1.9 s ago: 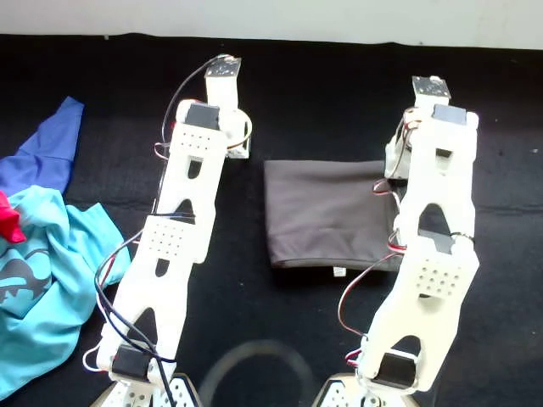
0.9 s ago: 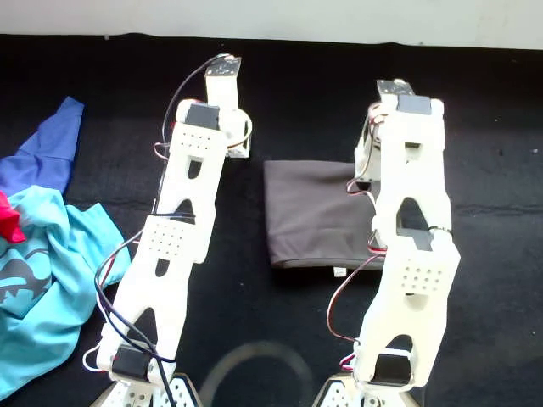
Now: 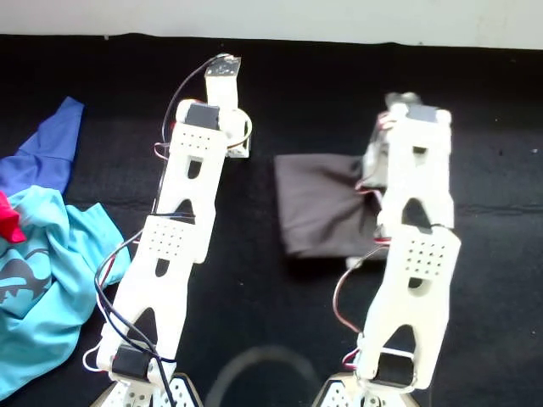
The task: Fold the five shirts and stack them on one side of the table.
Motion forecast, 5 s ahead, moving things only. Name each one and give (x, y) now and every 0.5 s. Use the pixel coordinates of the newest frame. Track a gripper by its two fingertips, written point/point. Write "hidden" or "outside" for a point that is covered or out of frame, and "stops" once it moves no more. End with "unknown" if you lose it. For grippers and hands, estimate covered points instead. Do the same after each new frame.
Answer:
folded gray shirt: (341, 207) (419, 146) (436, 133) stops
left gripper: (234, 150)/(219, 149) (234, 150)/(219, 149) (234, 150)/(219, 149) (234, 150)/(219, 149) (232, 149)/(217, 148) (217, 144)/(201, 142) (102, 128)/(82, 132) outside outside outside outside
right gripper: (380, 197)/(387, 198) (454, 140)/(461, 142) (464, 128)/(473, 130) (464, 127)/(483, 130) (472, 116)/(493, 120) (463, 127)/(484, 132) (476, 116)/(499, 121) (418, 155)/(445, 152) (401, 167)/(428, 162) stops

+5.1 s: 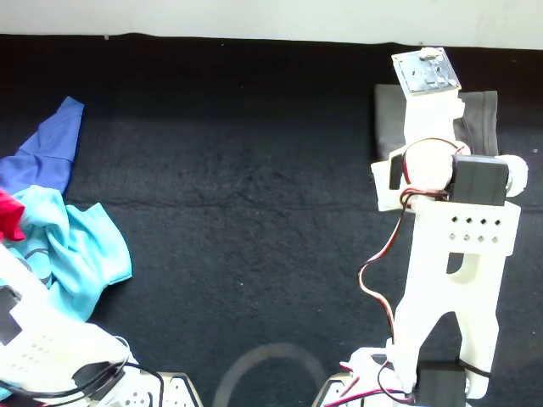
red shirt: (8, 215) (7, 220) (5, 225) (15, 140) (208, 135) (243, 175) (221, 182) (211, 181) (208, 180) (212, 174) (212, 176)
left gripper: outside outside outside (75, 95)/(66, 95) (237, 45)/(228, 40) (205, 111)/(197, 108) (121, 132)/(114, 131) (92, 136)/(86, 136) (92, 136)/(86, 136) (128, 107)/(122, 106) (123, 118)/(117, 117)
right gripper: (400, 168)/(427, 163) (400, 168)/(427, 163) (394, 183)/(422, 178) (395, 197)/(422, 194) (439, 210)/(464, 213) (442, 214)/(466, 218) (338, 232)/(361, 222) (291, 228)/(312, 214) (280, 212)/(298, 200) (305, 167)/(327, 157) (284, 202)/(302, 192)

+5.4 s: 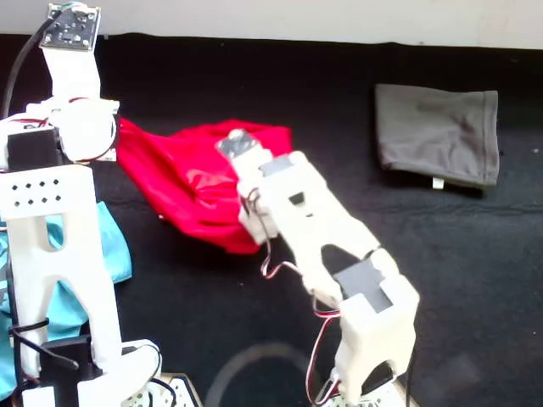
red shirt: (212, 179) (221, 164) (246, 155) (208, 204) (214, 212) (221, 219) (221, 219) (221, 219) (220, 219) (217, 217) (203, 210)
left gripper: (115, 131)/(109, 131) (126, 124)/(119, 123) (142, 89)/(133, 86) (103, 162)/(96, 162) (147, 178)/(129, 173) (191, 195)/(161, 184) (274, 268)/(246, 253) (284, 265)/(257, 250) (278, 258)/(254, 245) (250, 246)/(242, 242) (168, 215)/(161, 214)
right gripper: (262, 237)/(277, 226) (299, 162)/(305, 159) (363, 118)/(372, 114) (268, 233)/(288, 214) (312, 217)/(334, 204) (356, 201)/(380, 194) (402, 197)/(427, 196) (406, 200)/(430, 199) (406, 202)/(430, 201) (396, 205)/(420, 204) (346, 223)/(370, 217)

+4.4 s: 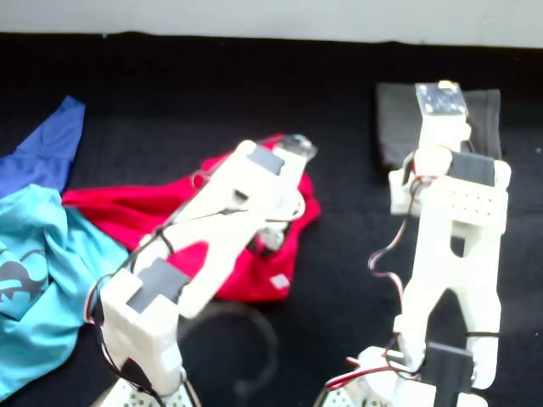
red shirt: (220, 219) (206, 211) (192, 203) (187, 203) (187, 203) (187, 200) (191, 195) (204, 182) (247, 156) (267, 193) (264, 214)
left gripper: (266, 252)/(259, 248) (184, 221)/(177, 220) (102, 191)/(95, 192) (87, 188)/(80, 190) (87, 188)/(80, 190) (86, 188)/(79, 190) (95, 186)/(89, 187) (116, 163)/(109, 164) (162, 101)/(154, 100) (169, 183)/(161, 184) (171, 260)/(163, 258)
right gripper: (406, 202)/(430, 201) (356, 219)/(380, 214) (306, 236)/(329, 227) (266, 252)/(286, 238) (263, 248)/(283, 234) (255, 236)/(271, 227) (281, 208)/(292, 202) (325, 170)/(332, 168) (398, 128)/(406, 125) (393, 174)/(401, 170) (379, 224)/(387, 221)

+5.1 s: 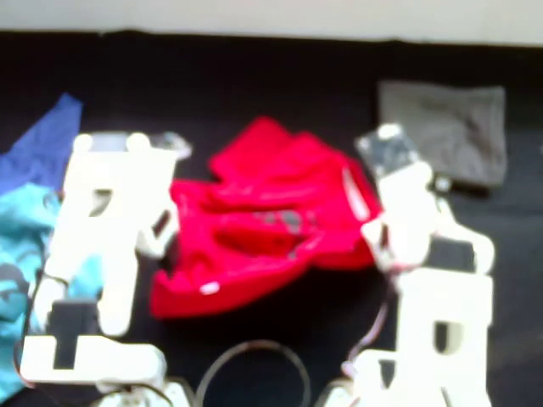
red shirt: (263, 217) (260, 224) (257, 228) (257, 224) (262, 214) (265, 207) (267, 209) (268, 209) (269, 207) (268, 198) (268, 189)
left gripper: (171, 270)/(163, 268) (172, 291)/(156, 281) (179, 305)/(161, 291) (192, 274)/(176, 261) (200, 230)/(181, 222) (191, 214)/(173, 207) (180, 250)/(159, 241) (184, 264)/(163, 254) (187, 256)/(168, 245) (173, 227)/(159, 219) (159, 198)/(150, 193)
right gripper: (378, 231)/(385, 227) (374, 242)/(382, 238) (372, 241)/(380, 238) (372, 240)/(379, 237) (371, 238)/(379, 235) (369, 228)/(377, 225) (369, 228)/(377, 225) (369, 228)/(377, 225) (371, 219)/(379, 215) (378, 191)/(386, 188) (385, 163)/(394, 160)

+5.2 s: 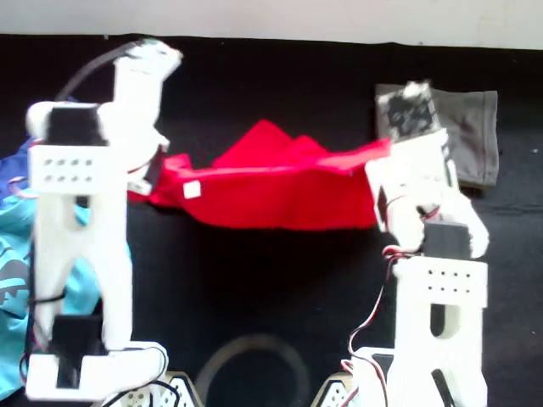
red shirt: (267, 185) (275, 185) (283, 185) (308, 196) (298, 215) (278, 203) (269, 198) (266, 212) (266, 222) stops
left gripper: (153, 184)/(146, 181) (127, 175)/(119, 174) (102, 166)/(92, 167) (90, 169)/(80, 169) (103, 172)/(94, 171) (139, 126)/(132, 124) (156, 121)/(149, 120) (163, 147)/(156, 145) (157, 162)/(150, 161) (152, 168)/(145, 166) (149, 171)/(143, 170)
right gripper: (389, 150)/(397, 148) (438, 103)/(448, 100) (488, 56)/(498, 53) (528, 66)/(538, 64) (485, 78)/(494, 75) (408, 59)/(417, 57) (390, 77)/(398, 74) (354, 127)/(367, 121) (317, 170)/(338, 160) (312, 182)/(333, 171) (309, 189)/(330, 178)

